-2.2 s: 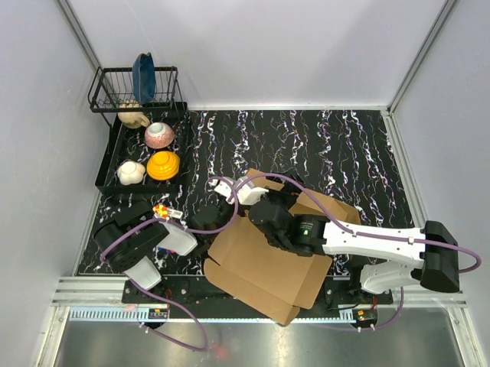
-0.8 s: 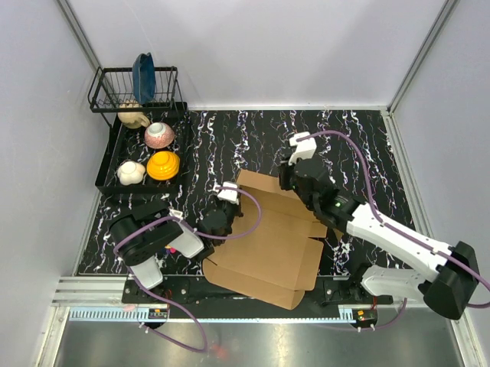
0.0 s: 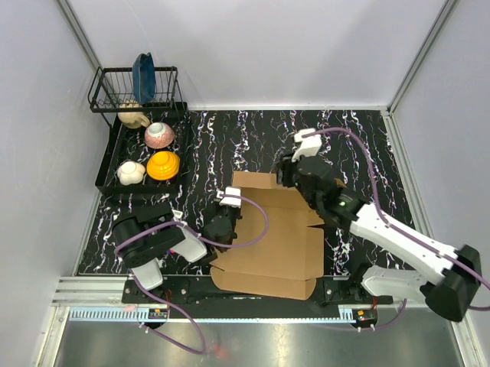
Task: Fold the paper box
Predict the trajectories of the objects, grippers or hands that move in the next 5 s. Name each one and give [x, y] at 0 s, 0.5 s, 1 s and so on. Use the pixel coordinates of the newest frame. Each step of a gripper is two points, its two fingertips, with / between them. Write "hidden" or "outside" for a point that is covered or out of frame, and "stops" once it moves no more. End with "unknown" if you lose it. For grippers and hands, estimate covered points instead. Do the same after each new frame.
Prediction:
robot's right gripper: [277, 163]/[288, 161] [308, 183]/[329, 181] [327, 184]/[348, 188] [333, 193]/[351, 200] [337, 197]/[348, 203] [337, 199]/[337, 199] [326, 201]/[326, 201] [314, 197]/[314, 197] [298, 196]/[309, 197] [305, 194]/[321, 195] [340, 193]/[348, 197]

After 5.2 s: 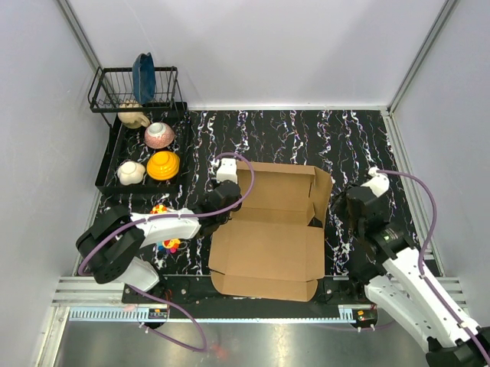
robot's right gripper: [334, 197]/[341, 200] [307, 195]/[319, 198] [305, 192]/[312, 194] [310, 190]/[314, 191] [311, 194]/[313, 195] [310, 195]/[318, 196] [312, 199]/[312, 199] [309, 204]/[309, 204] [311, 192]/[314, 193] [303, 187]/[321, 189] [298, 175]/[320, 176]

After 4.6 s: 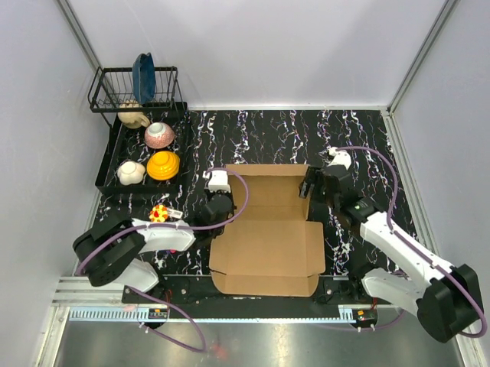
brown cardboard box: [267, 230] [269, 219] stops
robot's left gripper: [228, 186]/[228, 186] [229, 178]/[229, 178] [230, 180]/[230, 180] [222, 186]/[232, 187] [213, 170]/[230, 171] [230, 161]/[244, 161] [227, 163]/[240, 161] [215, 173]/[232, 170] [230, 168]/[233, 167] [230, 171]/[232, 170] [232, 173]/[234, 173]
robot's right gripper: [301, 185]/[321, 188] [297, 173]/[319, 173] [300, 167]/[321, 171] [299, 166]/[313, 169] [299, 167]/[314, 170] [299, 167]/[314, 170] [299, 167]/[314, 170] [299, 167]/[314, 170] [301, 169]/[314, 172] [302, 173]/[315, 176] [304, 176]/[317, 180]

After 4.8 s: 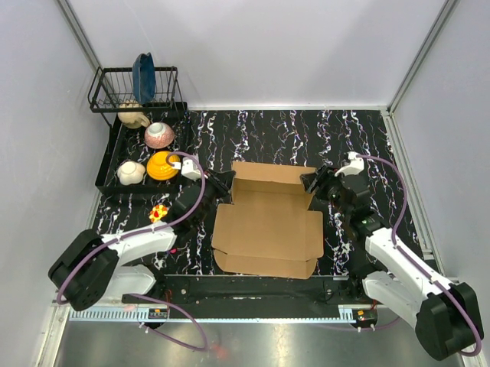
robot's left gripper: [232, 173]/[234, 173] [232, 174]/[234, 173] [233, 174]/[234, 174] [233, 175]/[235, 174] [221, 177]/[233, 175] [201, 174]/[217, 169] [190, 192]/[205, 186] [186, 196]/[202, 191] stops
robot's right gripper: [303, 176]/[316, 179] [305, 177]/[317, 181] [306, 178]/[320, 182] [306, 180]/[319, 185] [312, 173]/[333, 180] [301, 154]/[326, 151] [278, 182]/[295, 163] [269, 189]/[278, 170] [270, 185]/[274, 170] [273, 175]/[275, 170] [276, 171]/[276, 171]

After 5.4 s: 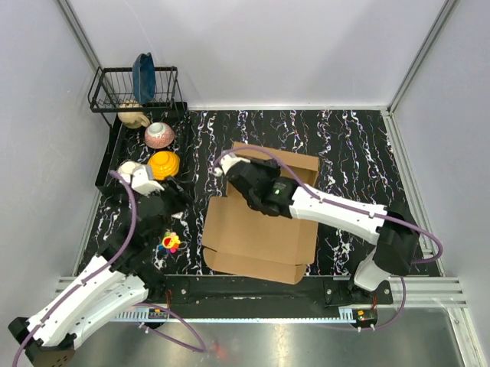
brown cardboard box: [263, 213] [264, 166] [277, 159] [279, 175] [283, 175] [283, 173] [285, 165] stops
red and yellow flower toy: [159, 213] [159, 213] [159, 213] [159, 213] hidden [159, 213] [159, 213] hidden [159, 213] [161, 210] [161, 204]
robot's left gripper: [176, 188]/[192, 182] [150, 165]/[166, 157] [157, 167]/[173, 159] [180, 182]/[195, 176] [215, 208]/[229, 205] [217, 210]/[233, 207] [205, 209]/[221, 205] [159, 211]/[176, 197] [152, 215]/[165, 199] [160, 216]/[170, 205] [164, 208]/[165, 207]
robot's right gripper: [275, 159]/[275, 159] [317, 132]/[317, 132] [331, 160]/[331, 160] [324, 183]/[324, 183] [321, 215]/[321, 216] [303, 233]/[304, 233] [281, 228]/[284, 231] [288, 201]/[296, 203] [291, 206]/[300, 206] stops

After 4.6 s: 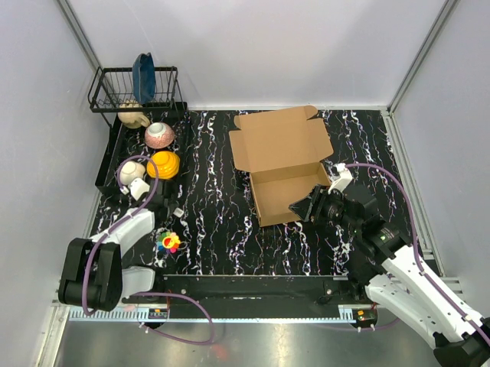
brown cardboard box: [285, 164] [284, 164] [284, 160] [284, 161] [283, 161] [283, 161] [284, 163] [286, 164] [286, 164] [285, 165] [276, 172]
red and yellow flower toy: [161, 209] [162, 203] [161, 195] [199, 149] [250, 122] hidden hidden [292, 191] [292, 191] [290, 192] [276, 199]
robot's left gripper: [161, 216]/[169, 206] [164, 205]/[164, 205] [167, 202]/[167, 202] [203, 155]/[203, 155] [252, 132]/[252, 132] [285, 165]/[285, 165] [267, 181]/[283, 186] [227, 170]/[246, 166] [232, 188]/[249, 182] [243, 196]/[253, 194] [223, 203]/[233, 202]
robot's right gripper: [290, 206]/[300, 205] [291, 206]/[300, 205] [293, 207]/[303, 206] [295, 203]/[306, 202] [304, 180]/[317, 182] [314, 180]/[327, 181] [317, 184]/[331, 186] [320, 185]/[334, 188] [318, 186]/[334, 189] [319, 186]/[334, 189] [317, 191]/[332, 193]

